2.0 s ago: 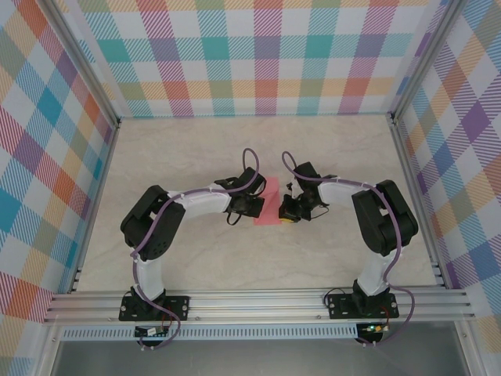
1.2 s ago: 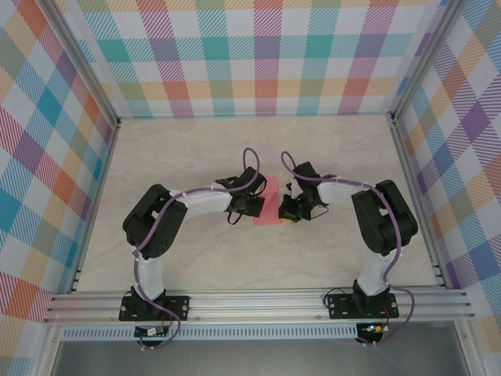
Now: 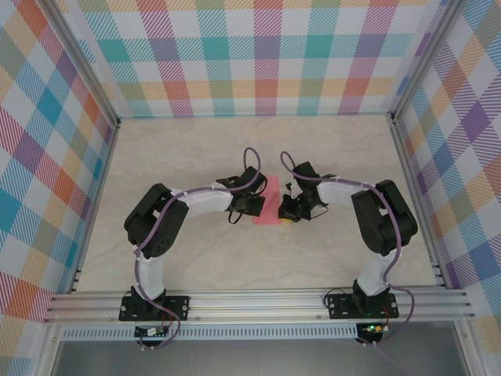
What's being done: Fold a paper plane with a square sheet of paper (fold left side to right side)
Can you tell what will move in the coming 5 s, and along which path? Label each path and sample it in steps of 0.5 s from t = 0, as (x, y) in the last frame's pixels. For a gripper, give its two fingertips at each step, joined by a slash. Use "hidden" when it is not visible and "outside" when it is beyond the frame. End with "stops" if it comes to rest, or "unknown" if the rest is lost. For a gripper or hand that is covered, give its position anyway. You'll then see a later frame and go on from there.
robot's left gripper: (254, 207)/(254, 207) (254, 207)/(254, 207) (254, 207)/(254, 207) (254, 207)/(254, 207) (254, 207)/(254, 207) (252, 207)/(255, 207) (258, 204)/(263, 205) (261, 214)/(265, 214) (258, 218)/(261, 218) stops
robot's right gripper: (280, 219)/(281, 219) (275, 207)/(275, 207) (264, 196)/(264, 196) (265, 200)/(265, 200) (269, 202)/(269, 202) (270, 203)/(270, 203) (270, 203)/(270, 203) (270, 203)/(270, 203) (270, 203)/(270, 203) (270, 203)/(270, 203) (271, 199)/(271, 199)

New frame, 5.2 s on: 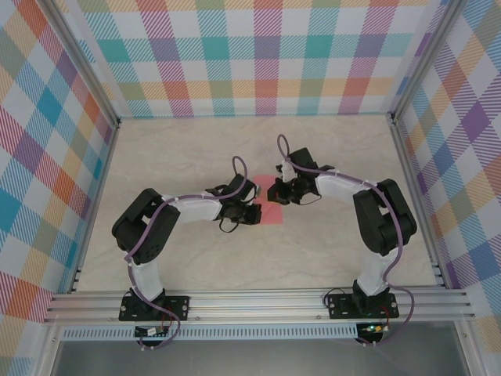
robot's right gripper: (267, 200)/(267, 200) (262, 212)/(262, 212) (262, 212)/(262, 212) (265, 211)/(265, 211) (274, 202)/(274, 202) (279, 198)/(279, 198) (277, 199)/(277, 199) (264, 208)/(264, 208) (265, 211)/(265, 211) (275, 201)/(275, 201) (278, 199)/(278, 199)

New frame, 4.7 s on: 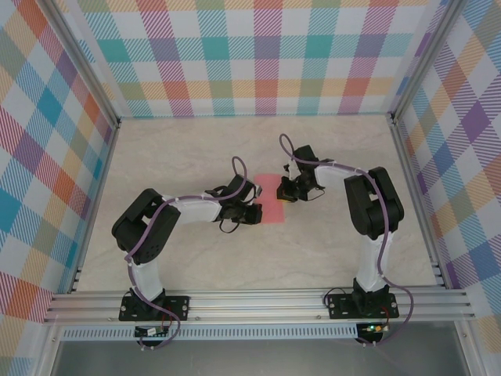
pink paper sheet: (268, 199) (268, 199) (268, 199) (268, 198) (268, 198) (267, 197) (267, 197) (264, 184) (259, 162) (254, 140) (254, 140)
robot's left gripper: (259, 218)/(259, 218) (257, 220)/(257, 220) (255, 223)/(256, 223) (243, 215)/(252, 215) (252, 201)/(258, 200) (253, 199)/(254, 199) (251, 198)/(252, 198) (238, 198)/(250, 195) (219, 176)/(232, 167) (243, 160)/(244, 152) (248, 155)/(248, 153)
robot's right gripper: (278, 199)/(278, 199) (278, 199)/(278, 199) (277, 199)/(277, 199) (276, 183)/(287, 186) (284, 210)/(299, 213) (267, 196)/(279, 202) (263, 196)/(274, 201) (263, 196)/(263, 196) (266, 156)/(266, 156) (259, 146)/(259, 146) (257, 148)/(257, 148)

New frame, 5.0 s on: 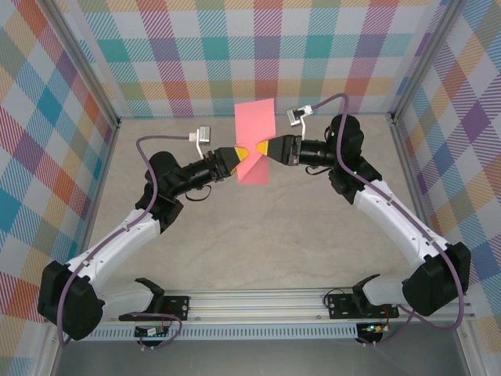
pink paper sheet: (254, 140) (245, 159) (237, 179) (247, 201) (256, 210) (262, 215) stops
robot's left gripper: (248, 155)/(248, 153) (243, 160)/(243, 160) (236, 186)/(236, 186) (249, 206)/(249, 206) (261, 215)/(263, 215) (268, 216)/(284, 219) (228, 200)/(243, 193) (239, 208)/(250, 200) (240, 212)/(252, 204) (246, 215)/(258, 207) (249, 218)/(260, 211)
robot's right gripper: (257, 148)/(257, 148) (261, 152)/(266, 153) (307, 175)/(338, 175) (335, 184)/(369, 186) (336, 190)/(370, 191) (334, 193)/(368, 193) (284, 192)/(301, 194) (269, 197)/(279, 200) (265, 192)/(275, 194) (267, 196)/(276, 197) (267, 196)/(276, 197)

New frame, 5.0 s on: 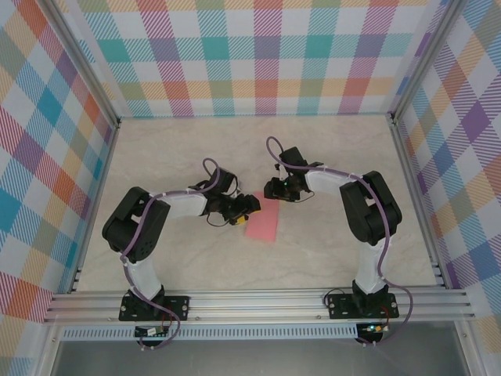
robot's left gripper: (249, 218)/(260, 211) (252, 217)/(257, 214) (253, 219)/(255, 218) (256, 220)/(256, 220) (255, 221)/(255, 221) (256, 221)/(256, 221) (255, 221)/(255, 221) (256, 220)/(256, 220) (257, 219)/(257, 219) (256, 220)/(256, 220) (246, 217)/(254, 214)
robot's right gripper: (267, 196)/(276, 197) (266, 196)/(277, 197) (266, 196)/(277, 197) (271, 196)/(291, 194) (267, 247)/(286, 229) (253, 248)/(269, 232) (256, 250)/(271, 235) (252, 251)/(268, 228) (251, 244)/(260, 227) (256, 235)/(256, 234) (260, 238)/(260, 238)

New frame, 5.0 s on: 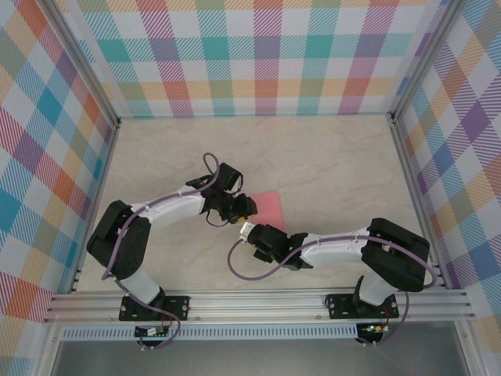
robot's left gripper: (247, 217)/(254, 214) (261, 198)/(263, 197) (268, 203)/(270, 203) (269, 204)/(271, 203) (270, 204)/(271, 203) (270, 204)/(271, 203) (270, 204)/(271, 203) (270, 204)/(271, 203) (270, 204)/(271, 203) (271, 203)/(272, 202) (261, 189)/(262, 189)
robot's right gripper: (260, 238)/(260, 238) (260, 239)/(260, 239) (261, 239)/(261, 239) (264, 234)/(264, 234) (271, 227)/(271, 227) (276, 224)/(276, 224) (279, 222)/(279, 222) stops

